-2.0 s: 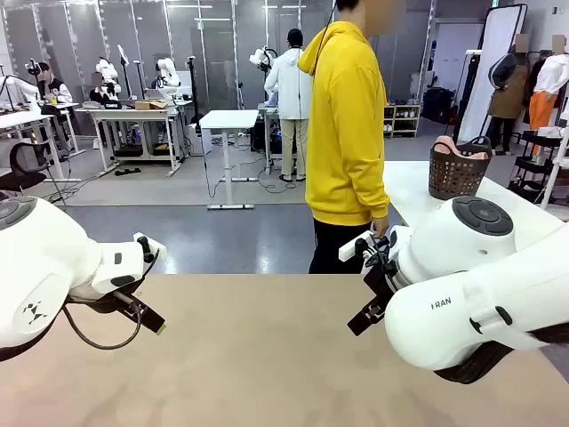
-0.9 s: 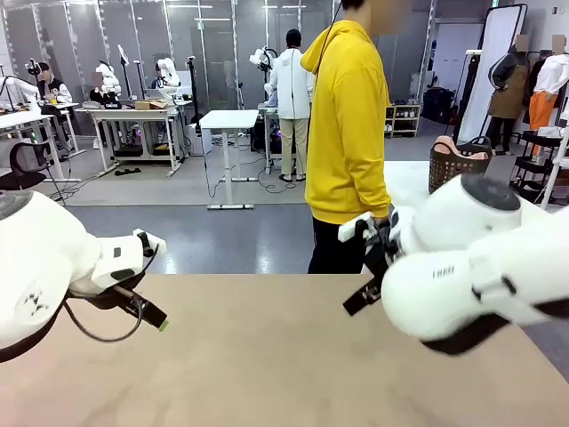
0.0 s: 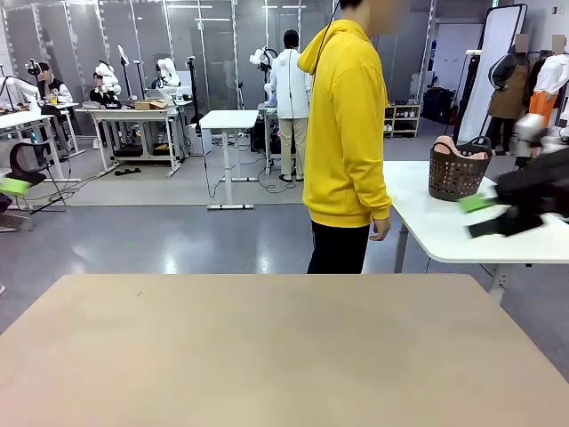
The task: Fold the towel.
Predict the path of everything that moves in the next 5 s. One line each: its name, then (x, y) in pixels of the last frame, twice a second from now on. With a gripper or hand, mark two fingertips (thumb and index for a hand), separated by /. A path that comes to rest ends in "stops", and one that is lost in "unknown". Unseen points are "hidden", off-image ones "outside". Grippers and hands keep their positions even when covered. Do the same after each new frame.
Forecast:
black perforated basket: (458, 171) (458, 171) (458, 171) (458, 171) (458, 171) (459, 171) (457, 170) (423, 170) (363, 185) (308, 220) (351, 251)
pink towel: (456, 166) (456, 166) (456, 166) (456, 166) (456, 166) (457, 166) (456, 165) (421, 164) (359, 178) (310, 209) (351, 237)
hand on the left: (386, 234)/(376, 240) (384, 233)/(374, 239) (385, 231)/(376, 237) (387, 228)/(377, 234) (418, 189)/(415, 200) (456, 140)/(462, 157) (453, 148)/(457, 157) (400, 163)/(406, 175) (322, 166)/(324, 182) (279, 176)/(271, 189) (320, 188)/(309, 209)
hand on the right: outside outside outside outside outside outside outside (345, 208)/(349, 213) (342, 157)/(351, 165) (325, 181)/(331, 190) (365, 201)/(374, 210)
robot's left gripper: (41, 197)/(41, 225) outside outside stops
robot's right gripper: (457, 234)/(451, 211) outside outside outside stops

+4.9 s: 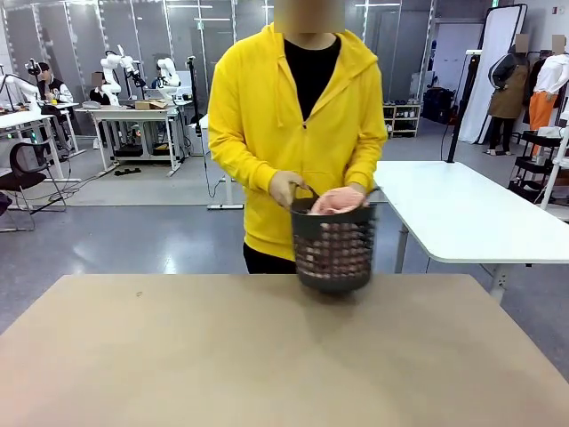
black perforated basket: (334, 245) (418, 277) (417, 277) (404, 272) (407, 271) (417, 274) stops
pink towel: (336, 231) (413, 261) (412, 270) (401, 253) (345, 226) (285, 240) (272, 310) (273, 307) (272, 289) (242, 281) (230, 281)
hand on the left: (307, 187)/(294, 206) (373, 195)/(367, 224) (421, 253)/(427, 269) (400, 234)/(398, 250) (328, 197)/(323, 213) (259, 197)/(253, 212) (246, 259)/(238, 272) (247, 259)/(228, 276) (268, 211)/(261, 229) (237, 186)/(229, 201) (231, 179)/(228, 195)
hand on the right: (353, 197)/(361, 206) (413, 214)/(424, 222) (412, 220)/(421, 227) (404, 213)/(414, 223) (406, 220)/(416, 226) (405, 227)/(415, 229) (378, 223)/(387, 229) (311, 227)/(314, 243) (271, 214)/(278, 228) (257, 204)/(259, 216) (254, 191)/(259, 201)

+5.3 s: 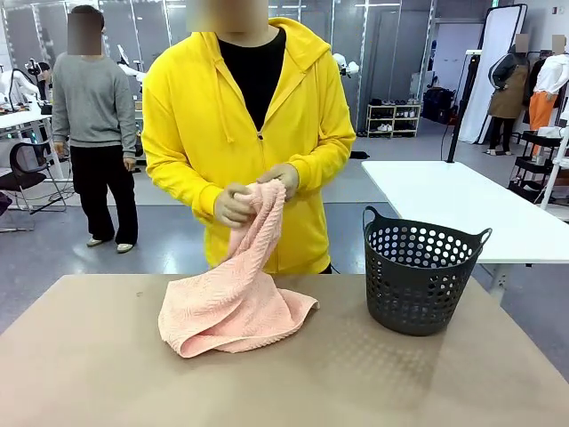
pink towel: (238, 290) (240, 283) (235, 265) (243, 276) (244, 277) (244, 278) (246, 271) (249, 262) (251, 262) (254, 265) (255, 266)
hand on the left: (250, 190)/(253, 211) (214, 239)/(216, 248) (148, 192)/(156, 206) (144, 208)/(156, 222) (140, 213)/(151, 225) (140, 213)/(150, 225) (142, 202)/(151, 213) (141, 177)/(152, 187) (144, 178)/(152, 187) (145, 182)/(151, 191) (145, 184)/(150, 193)
hand on the right: (260, 181)/(277, 189) (307, 177)/(316, 187) (333, 181)/(325, 196) (365, 210)/(353, 223) (365, 211)/(352, 222) (364, 212)/(351, 223) (368, 197)/(354, 209) (373, 181)/(358, 193) (378, 178)/(364, 191) (383, 181)/(370, 194) (387, 184)/(375, 197)
robot's left gripper: outside outside outside outside outside outside outside outside outside outside outside/(8, 129)
robot's right gripper: outside outside outside outside outside outside outside outside (505, 132)/(521, 160) (493, 133)/(510, 164) (491, 131)/(508, 163)

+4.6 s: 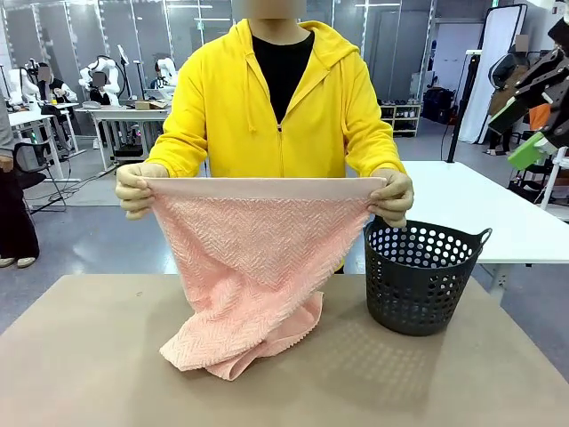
hand on the left: (145, 183)/(151, 192) (145, 184)/(149, 193) (144, 184)/(147, 193) (140, 181)/(143, 192) (140, 177)/(143, 187) (140, 174)/(142, 185) (140, 175)/(143, 185) (141, 177)/(144, 187) (140, 181)/(142, 191) (150, 208)/(155, 222) (177, 250)/(182, 266)
hand on the right: (384, 181)/(371, 195) (387, 185)/(376, 198) (389, 185)/(378, 199) (388, 182)/(376, 196) (387, 179)/(375, 193) (385, 176)/(376, 193) (384, 177)/(375, 194) (383, 179)/(373, 195) (383, 180)/(373, 195) (373, 206)/(366, 220) (350, 252)/(347, 267)
robot's left gripper: outside (15, 172)/(32, 127) (122, 167)/(133, 124) (164, 172)/(174, 133) (178, 191)/(188, 158) (186, 208)/(195, 177) (186, 220)/(193, 198) (186, 211)/(188, 204) (184, 212)/(184, 211) stops
robot's right gripper: (494, 132)/(510, 164) (480, 132)/(498, 163) (395, 138)/(407, 168) (359, 138)/(365, 169) (347, 159)/(353, 188) (342, 185)/(347, 213) (338, 216)/(339, 224) (339, 219)/(339, 222) stops

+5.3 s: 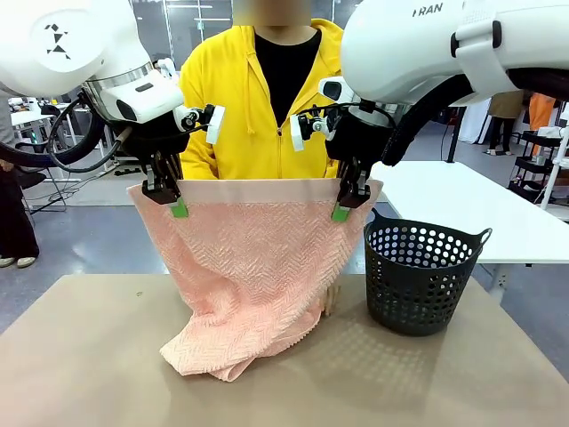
pink towel: (252, 265) (251, 262) (258, 256) (266, 249) (266, 238) (261, 236) (259, 246) (259, 248) stops
hand on the left: (207, 289)/(211, 304) outside outside outside (210, 155)/(205, 165) (188, 144)/(186, 155) (156, 157)/(157, 168) (142, 174)/(144, 183) (145, 181)/(133, 198) (146, 182)/(148, 195) (146, 179)/(148, 192)
hand on the right: (324, 297)/(327, 314) outside outside outside (345, 139)/(346, 151) (361, 143)/(357, 156) (373, 156)/(369, 168) (378, 165)/(372, 176) (376, 175)/(378, 194) (373, 176)/(367, 184) (374, 173)/(368, 182)

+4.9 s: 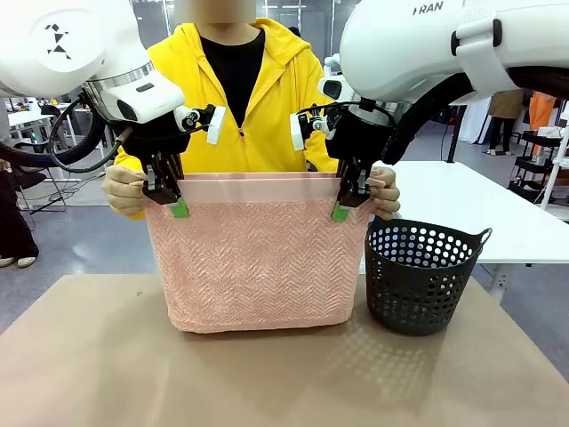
pink towel: (260, 251) (260, 253) (260, 246) (264, 245) (264, 243) (265, 239) (266, 241) stops
hand on the left: (146, 179)/(148, 191) (145, 181)/(150, 193) (146, 173)/(151, 184) (150, 166)/(156, 179) (147, 160)/(153, 172) (148, 151)/(154, 163) (149, 152)/(155, 164) (150, 153)/(156, 166) (147, 156)/(153, 168) (150, 182)/(155, 195) (178, 290)/(179, 306)
hand on the right: (373, 173)/(367, 182) (376, 173)/(370, 181) (384, 165)/(376, 179) (389, 161)/(380, 173) (389, 158)/(379, 169) (390, 154)/(380, 165) (389, 152)/(379, 163) (385, 149)/(375, 161) (383, 153)/(371, 165) (377, 183)/(364, 199) (352, 282)/(351, 299)
robot's left gripper: (183, 218)/(186, 209) (177, 218)/(186, 191) (174, 200)/(180, 169) (169, 180)/(176, 143) (179, 184)/(189, 150) (196, 199)/(199, 185) (194, 201)/(195, 197) stops
robot's right gripper: (337, 213)/(338, 222) (338, 198)/(343, 224) (342, 176)/(346, 207) (348, 150)/(353, 185) (345, 150)/(350, 182) (344, 178)/(346, 196) (344, 183)/(346, 194) (344, 188)/(344, 189) stops

